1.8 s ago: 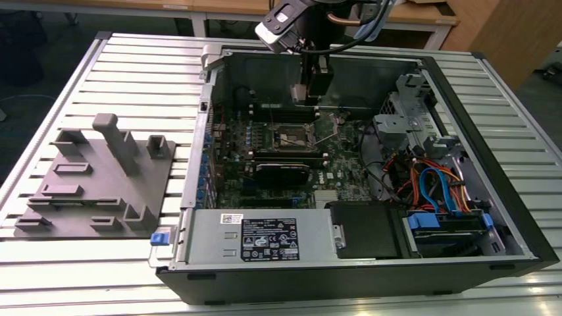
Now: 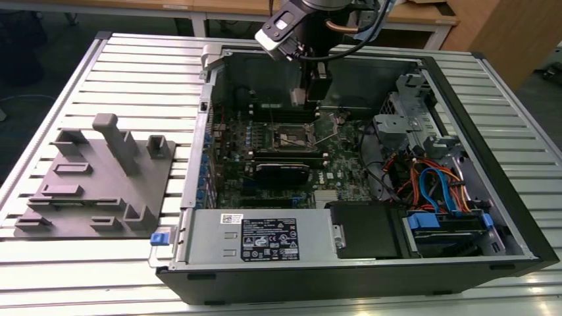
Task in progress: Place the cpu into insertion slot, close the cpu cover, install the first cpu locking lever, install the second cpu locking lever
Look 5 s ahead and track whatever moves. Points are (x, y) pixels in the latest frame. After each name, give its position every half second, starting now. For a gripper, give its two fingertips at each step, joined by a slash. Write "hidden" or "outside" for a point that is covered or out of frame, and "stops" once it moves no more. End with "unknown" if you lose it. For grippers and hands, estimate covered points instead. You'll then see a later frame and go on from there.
silver CPU chip: (303, 97) (303, 98) (302, 99) (302, 100) (302, 102) (301, 105) (301, 108) stops
gripper: (307, 114)/(304, 97) (307, 114)/(304, 97) (307, 114)/(304, 97) (307, 116)/(304, 99) (306, 120)/(303, 102) (305, 123)/(302, 106) (305, 125)/(302, 108) stops

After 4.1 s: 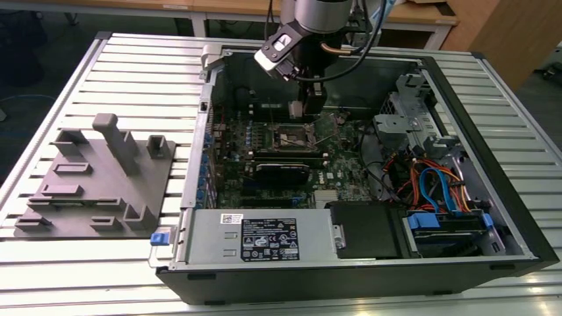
silver CPU chip: (300, 110) (300, 111) (299, 113) (299, 116) (297, 119) (295, 122) (295, 124) stops
gripper: (305, 126)/(302, 109) (305, 126)/(302, 109) (304, 129)/(301, 112) (303, 131)/(301, 115) (302, 134)/(299, 118) (300, 137)/(297, 121) (299, 140)/(296, 123) stops

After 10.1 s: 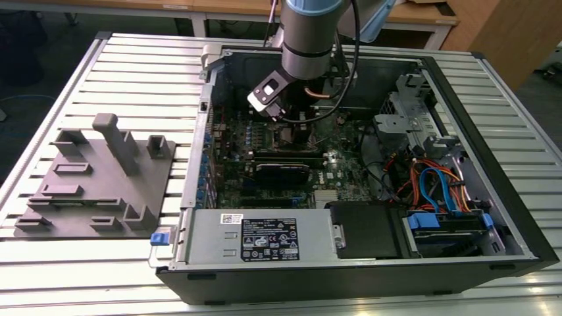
gripper: (294, 150)/(292, 134) (294, 151)/(292, 134) (294, 151)/(292, 134) (294, 151)/(292, 134) (294, 153)/(292, 132) (294, 152)/(292, 131) (295, 149)/(292, 129) (294, 144)/(292, 129) (294, 141)/(293, 132) stops

